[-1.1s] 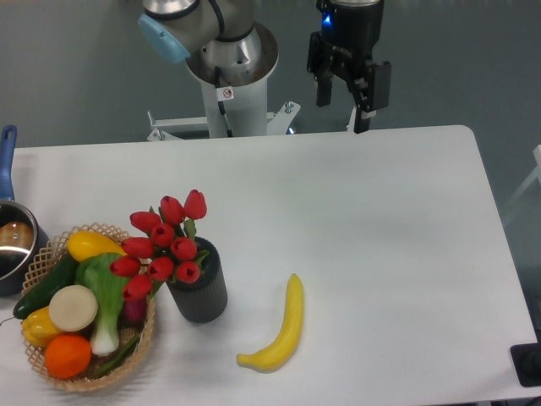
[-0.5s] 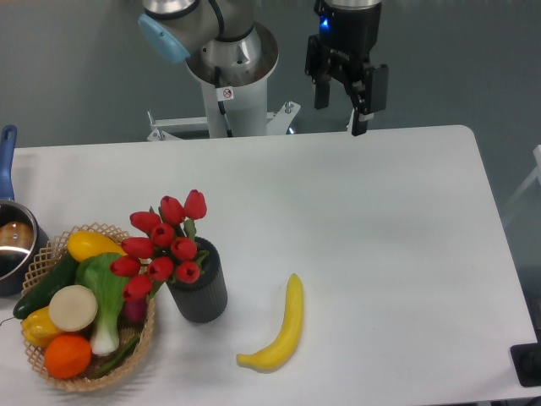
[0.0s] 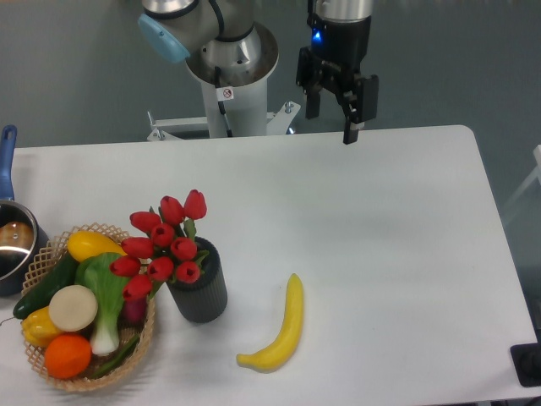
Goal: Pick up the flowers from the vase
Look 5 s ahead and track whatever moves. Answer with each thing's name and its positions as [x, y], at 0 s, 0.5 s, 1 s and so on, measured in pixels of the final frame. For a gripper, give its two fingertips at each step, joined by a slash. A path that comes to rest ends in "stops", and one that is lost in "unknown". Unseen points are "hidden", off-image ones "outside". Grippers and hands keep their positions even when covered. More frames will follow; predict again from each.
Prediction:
gripper: [346, 142]/[311, 118] [331, 159]/[289, 137] [303, 172]/[261, 148] [274, 181]/[234, 153] [250, 202]/[213, 169] [235, 235]/[202, 199] [215, 257]/[182, 216] [214, 262]/[181, 221] [202, 274]/[170, 232] [194, 277]/[164, 234] [194, 278]/[164, 236]

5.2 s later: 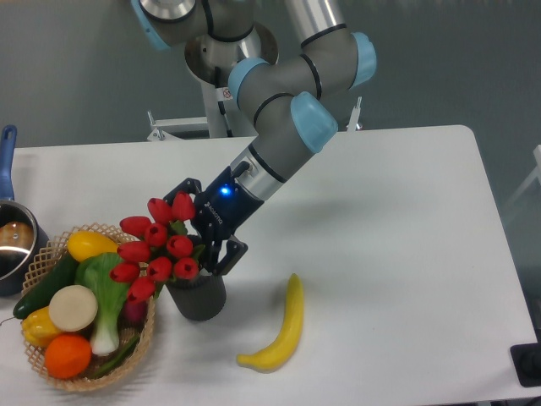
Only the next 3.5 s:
red tulip bouquet: [160, 247] [156, 248] [154, 247] [155, 241] [153, 220] [147, 199] [161, 178] [171, 167]
gripper: [185, 278]/[157, 235] [177, 274]/[158, 245] [173, 271]/[159, 251] [177, 265]/[162, 244] [177, 248]/[160, 226] [157, 227]/[138, 203] [164, 213]/[143, 187] [197, 196]/[172, 169]

